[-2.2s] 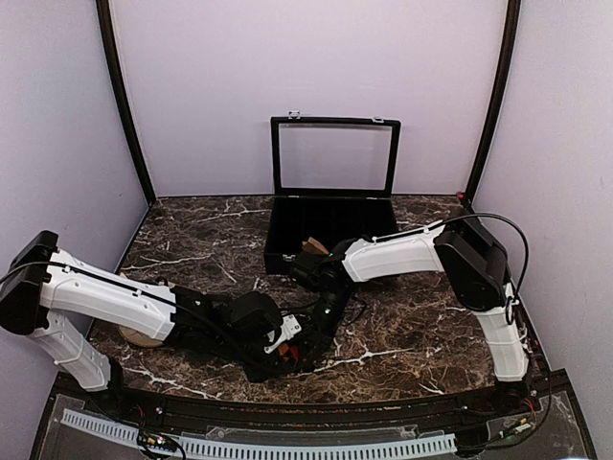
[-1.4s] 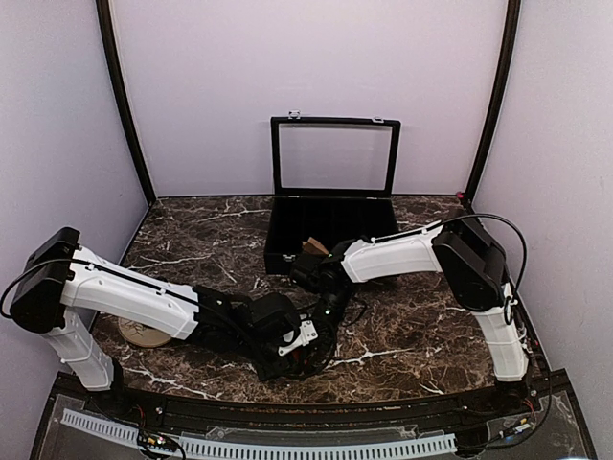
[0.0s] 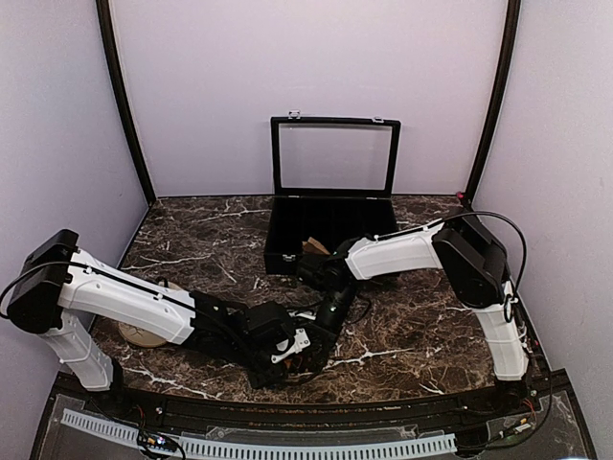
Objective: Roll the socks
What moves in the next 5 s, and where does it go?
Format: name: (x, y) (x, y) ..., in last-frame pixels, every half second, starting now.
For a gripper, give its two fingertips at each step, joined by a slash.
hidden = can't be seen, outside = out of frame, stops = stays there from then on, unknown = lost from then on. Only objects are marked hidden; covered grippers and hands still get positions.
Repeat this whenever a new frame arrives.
black argyle socks: (295, 358) (295, 358) (295, 357) (295, 357) (293, 357) (292, 359) (288, 361) (285, 363) stops
left gripper: (287, 375)/(298, 362) (288, 376)/(299, 363) (285, 375)/(292, 366) (285, 377)/(292, 369) (279, 376)/(287, 369) (277, 376)/(284, 369) (271, 373)/(279, 367) (266, 371)/(275, 365) (264, 368)/(273, 362) (262, 362)/(271, 355) (257, 345)/(263, 339)
right gripper: (311, 368)/(304, 356) (311, 368)/(304, 356) (313, 362)/(305, 351) (315, 351)/(308, 343) (326, 341)/(320, 335) (313, 363)/(309, 352) (296, 372)/(293, 358) (285, 375)/(284, 361) (285, 375)/(283, 360) (287, 374)/(285, 360) (293, 375)/(287, 362)

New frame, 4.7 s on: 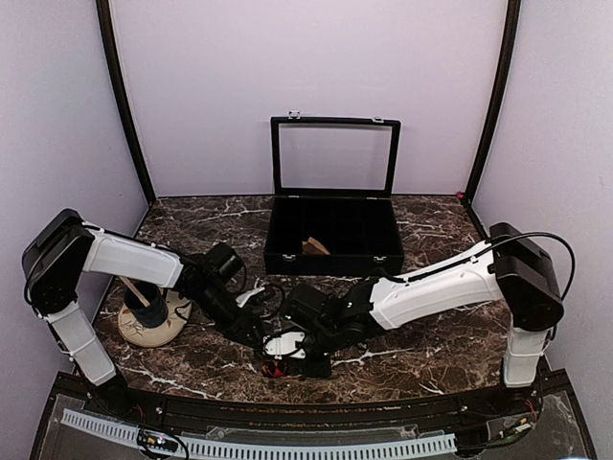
black argyle socks: (284, 364) (284, 367) (286, 367) (285, 366) (285, 366) (286, 367) (288, 369) (290, 370) (291, 370) (294, 369) (297, 367)
left gripper: (260, 349)/(267, 343) (255, 342)/(260, 335) (253, 355)/(257, 347) (254, 367)/(259, 357) (269, 382)/(277, 367) (277, 385)/(285, 369) (278, 387)/(287, 371) (279, 388)/(289, 372) (278, 387)/(288, 372) (280, 384)/(289, 371) (284, 378)/(292, 368)
right gripper: (290, 374)/(286, 360) (295, 375)/(288, 364) (297, 376)/(288, 366) (298, 373)/(288, 365) (299, 373)/(289, 364) (300, 373)/(290, 364) (302, 372)/(292, 364) (304, 372)/(294, 363) (305, 370)/(296, 362) (313, 366)/(305, 357) (324, 356)/(317, 350)

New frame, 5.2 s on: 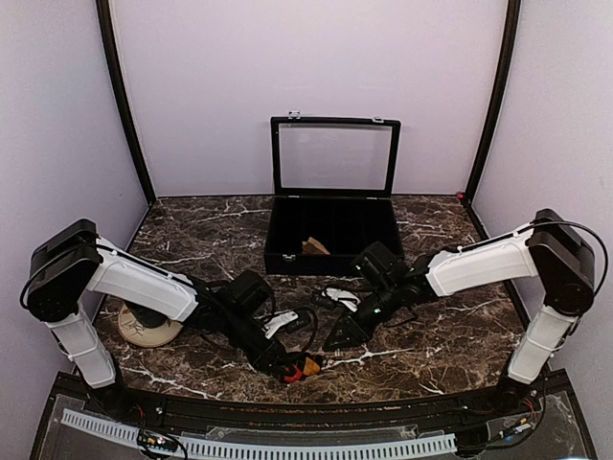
black argyle socks: (299, 366) (298, 367) (297, 369) (291, 373) (288, 374) (285, 374) (286, 378) (293, 347) (306, 288) (328, 216) (344, 229)
left gripper: (286, 376)/(294, 367) (286, 375)/(293, 367) (284, 375)/(291, 367) (274, 375)/(283, 367) (267, 373)/(275, 366) (260, 370)/(269, 364) (261, 347)/(267, 341) (259, 313)/(265, 308) (255, 285)/(261, 279) (250, 270)/(255, 265) (247, 260)/(252, 254)
right gripper: (329, 351)/(323, 346) (331, 354)/(326, 346) (310, 381)/(307, 367) (295, 385)/(292, 370) (290, 385)/(288, 370) (289, 384)/(286, 369) (293, 386)/(288, 373) (304, 355)/(297, 342) (319, 298)/(311, 284) (338, 231)/(330, 217) (348, 245)/(338, 232)

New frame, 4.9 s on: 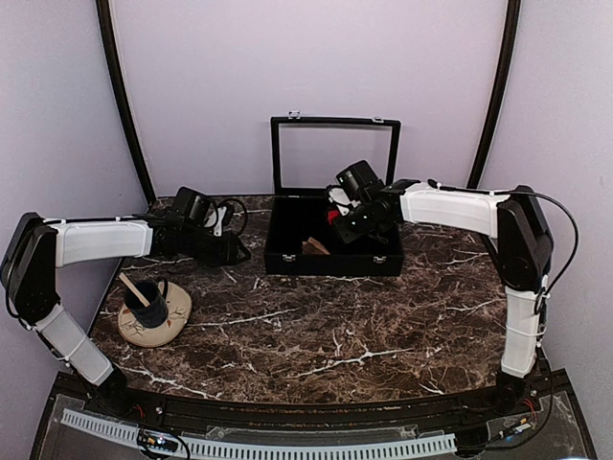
black argyle socks: (343, 224) (347, 239) (347, 249) (345, 261) (343, 271) (345, 274) (347, 278) (347, 280) stops
black box with glass lid: (333, 205) (333, 205) (334, 209) (335, 218) (335, 225) stops
tan rolled socks: (315, 247) (315, 247) (314, 252) (312, 263) (310, 272) stops
right gripper: (347, 241)/(337, 228) (352, 254)/(341, 241) (353, 262)/(341, 250) (351, 272)/(339, 260) (350, 281)/(337, 268) (352, 282)/(339, 270) (354, 283)/(341, 272) (354, 284)/(342, 274) (354, 285)/(341, 275) (356, 284)/(340, 273) (356, 279)/(340, 268)

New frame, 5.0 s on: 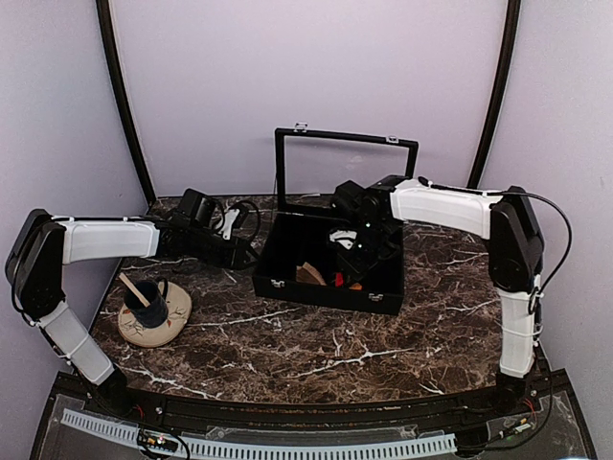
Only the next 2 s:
left gripper: (256, 265)/(261, 259) (256, 266)/(261, 260) (257, 268)/(261, 262) (246, 240)/(251, 234) (213, 228)/(218, 220)
right gripper: (356, 279)/(340, 268) (357, 269)/(342, 259) (355, 285)/(342, 276) (360, 244)/(348, 232) (408, 238)/(402, 221)

